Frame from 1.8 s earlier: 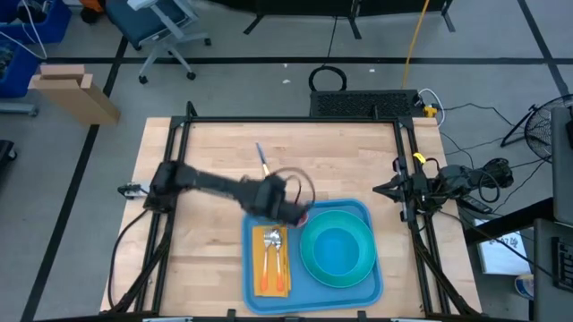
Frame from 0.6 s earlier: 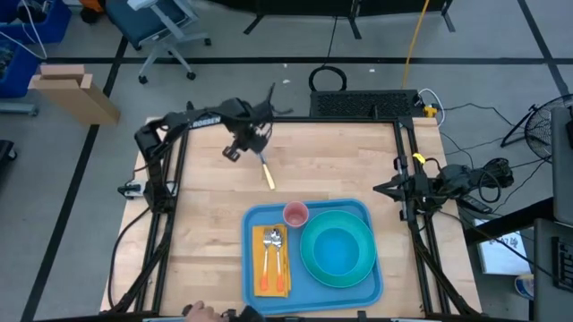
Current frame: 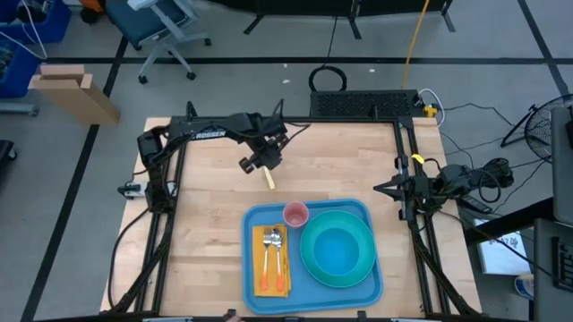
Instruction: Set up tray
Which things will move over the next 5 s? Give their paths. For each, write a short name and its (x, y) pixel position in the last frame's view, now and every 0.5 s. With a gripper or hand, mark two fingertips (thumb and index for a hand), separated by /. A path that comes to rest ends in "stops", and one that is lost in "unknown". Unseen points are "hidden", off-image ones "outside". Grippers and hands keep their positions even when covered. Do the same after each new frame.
knife with cream handle: (265, 166) (265, 166) (265, 166) (265, 166) hidden (258, 213) (261, 250) (258, 257) stops
human hand: (239, 318)/(231, 318) outside (253, 319)/(243, 314) (255, 320)/(247, 315) outside outside outside outside outside outside outside
robot's left gripper: (275, 160)/(268, 165) (275, 170)/(264, 175) (270, 173)/(262, 176) (269, 174)/(266, 175) (267, 169)/(264, 170) (260, 225)/(257, 226) (262, 263)/(259, 264) (261, 270)/(257, 271) (268, 261)/(256, 263) (252, 240)/(251, 240) (253, 185)/(253, 185)

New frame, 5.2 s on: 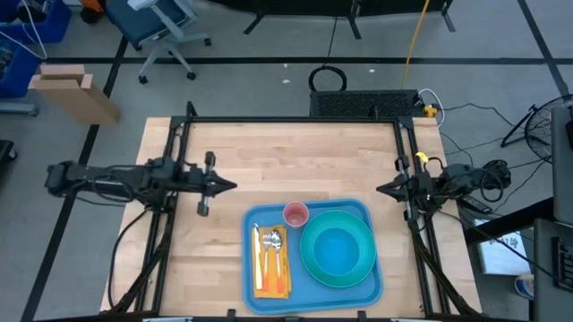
robot's left gripper: (238, 185)/(238, 185) (226, 185)/(226, 185) (222, 175)/(222, 175) (224, 172)/(224, 172) (227, 180)/(227, 180) (228, 186)/(228, 186) stops
robot's right gripper: (378, 188)/(378, 188) (378, 186)/(378, 186) (368, 180)/(368, 180) (364, 169)/(364, 169) (359, 175)/(359, 175) stops

